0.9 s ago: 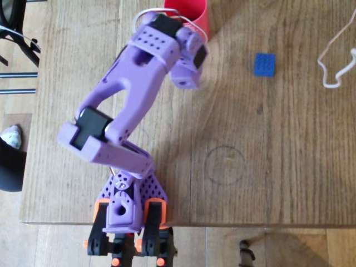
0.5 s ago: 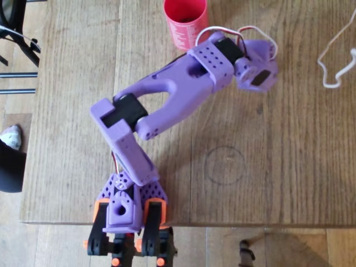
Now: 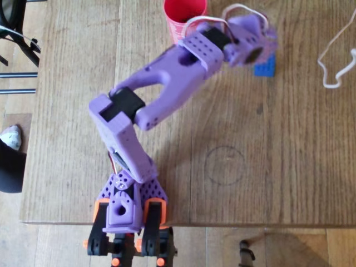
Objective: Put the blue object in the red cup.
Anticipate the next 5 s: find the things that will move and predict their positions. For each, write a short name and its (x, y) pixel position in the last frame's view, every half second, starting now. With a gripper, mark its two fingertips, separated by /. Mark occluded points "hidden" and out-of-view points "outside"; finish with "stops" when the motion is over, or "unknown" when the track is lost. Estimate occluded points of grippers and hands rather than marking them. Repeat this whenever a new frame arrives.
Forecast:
blue studded block: (265, 65) (265, 65) (265, 64) (265, 62) (266, 60) (271, 58) (278, 56) hidden hidden hidden (190, 2)
purple robot gripper: (275, 40)/(271, 32) (254, 46)/(246, 30) (248, 53)/(240, 33) (252, 60)/(246, 38) (257, 67)/(252, 43) (265, 66)/(261, 48) (273, 64)/(268, 49) outside outside outside (193, 12)/(182, 1)

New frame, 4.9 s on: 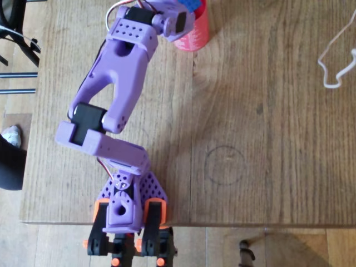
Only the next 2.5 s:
purple robot gripper: (192, 12)/(182, 1) (198, 13)/(181, 2) (190, 4)/(178, 0) (154, 7)/(147, 4) (138, 45)/(133, 43) (137, 84)/(133, 82)

